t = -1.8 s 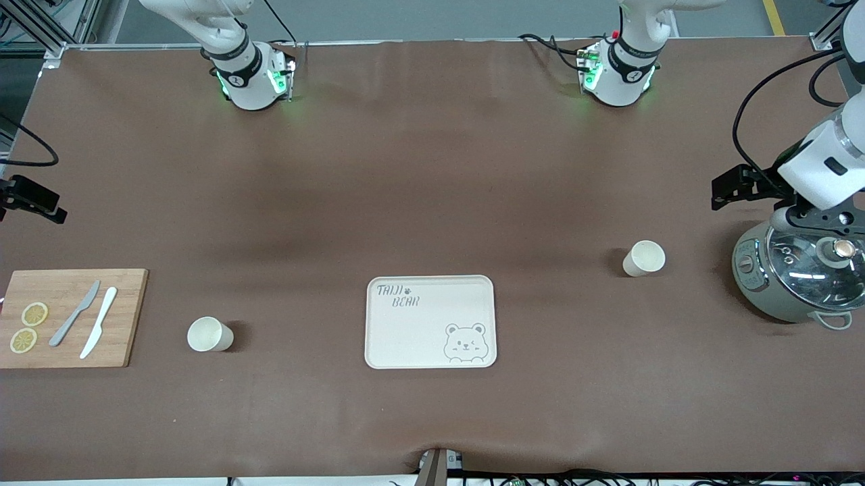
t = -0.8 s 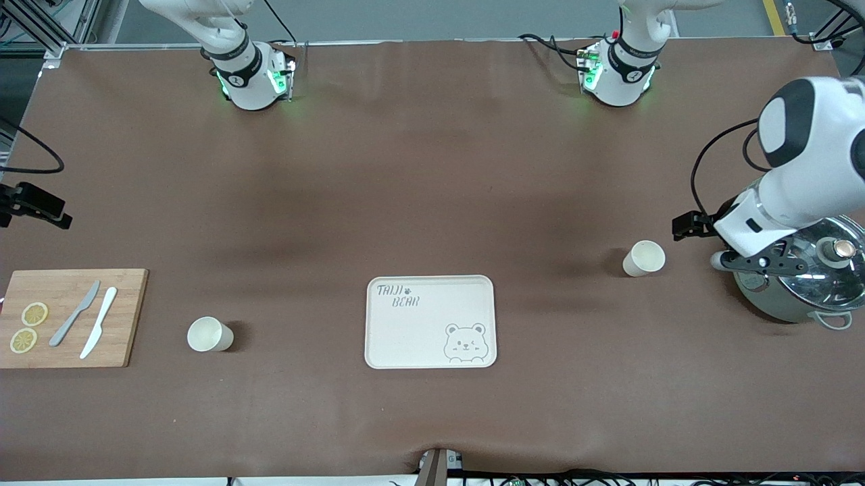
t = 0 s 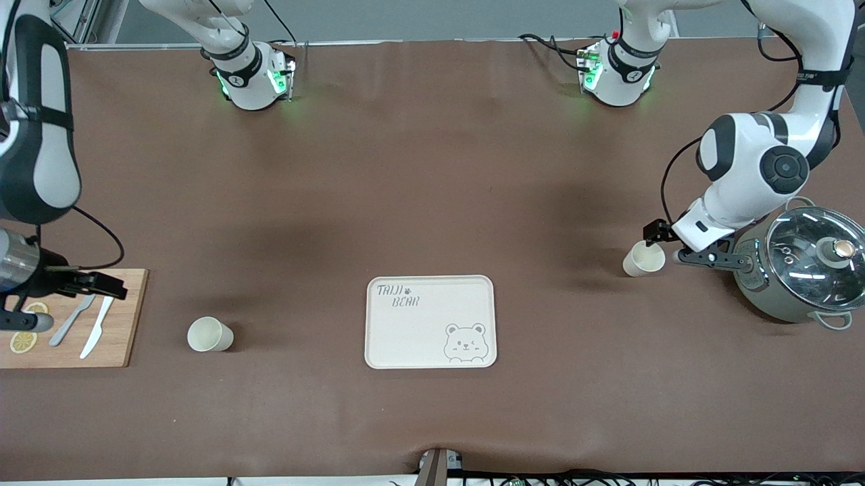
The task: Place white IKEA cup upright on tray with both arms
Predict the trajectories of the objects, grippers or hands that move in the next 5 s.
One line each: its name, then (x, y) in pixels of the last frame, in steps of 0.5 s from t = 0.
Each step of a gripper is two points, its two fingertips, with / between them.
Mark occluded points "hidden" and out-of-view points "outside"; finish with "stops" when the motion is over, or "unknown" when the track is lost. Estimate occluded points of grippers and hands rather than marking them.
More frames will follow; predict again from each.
white cup: (643, 258) (643, 258) (643, 258) (643, 258) (640, 268) (590, 287) (503, 307) (462, 317) stops
robot's left gripper: (648, 244)/(687, 248) (646, 255)/(683, 261) (646, 262)/(683, 268) (643, 265)/(667, 269) (654, 275)/(655, 275) (611, 286)/(613, 286) (513, 307)/(514, 306) (470, 319)/(472, 318) (466, 318)/(468, 317) (466, 318)/(494, 308) (502, 317)/(541, 304)
robot's right gripper: (77, 293)/(122, 295) (109, 327)/(150, 329) (124, 341)/(162, 344) (138, 341)/(175, 344) (154, 336)/(190, 337) (161, 331)/(196, 330) (167, 328)/(202, 327) (172, 331)/(206, 330) (173, 331)/(207, 330) (187, 331)/(208, 330) (199, 331)/(205, 331)

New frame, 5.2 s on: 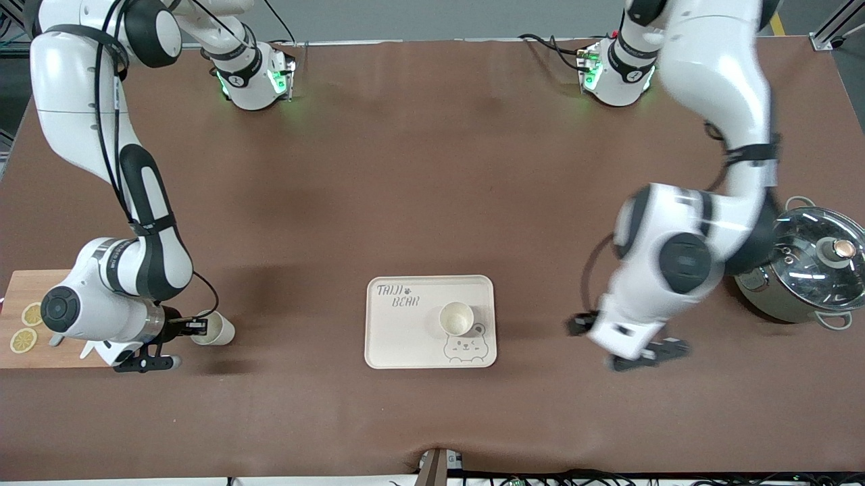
white cup: (212, 328) (239, 326) (266, 324) (304, 320) (342, 317) (377, 313) (387, 312) (392, 313) stops
robot's left gripper: (575, 331)/(618, 320) (677, 347)/(718, 343) (757, 285)/(809, 281) (796, 179)/(854, 180) (747, 201)/(800, 204) (732, 203)/(783, 207) (732, 213)/(788, 218) (719, 216)/(776, 223) (710, 214)/(766, 221) stops
robot's right gripper: (203, 331)/(204, 331) (207, 329)/(208, 329) (257, 322)/(258, 322) (315, 308)/(317, 309) (356, 304)/(357, 305) (370, 309)/(371, 309) (380, 309)/(381, 310) (386, 308)/(388, 309) (385, 308)/(388, 310) (371, 302)/(397, 317) (365, 304)/(397, 319)

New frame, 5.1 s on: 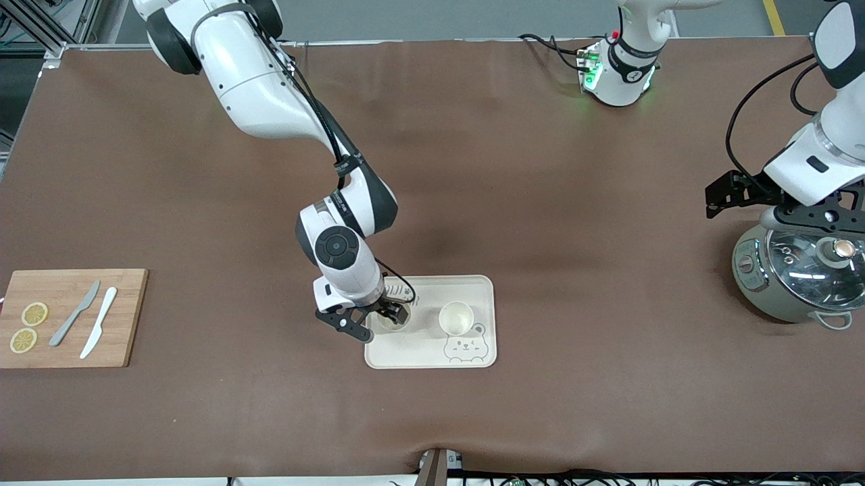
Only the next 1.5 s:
robot's right gripper: (364, 303)/(396, 319) (344, 269)/(382, 285) (251, 195)/(300, 210) (67, 156)/(123, 160)

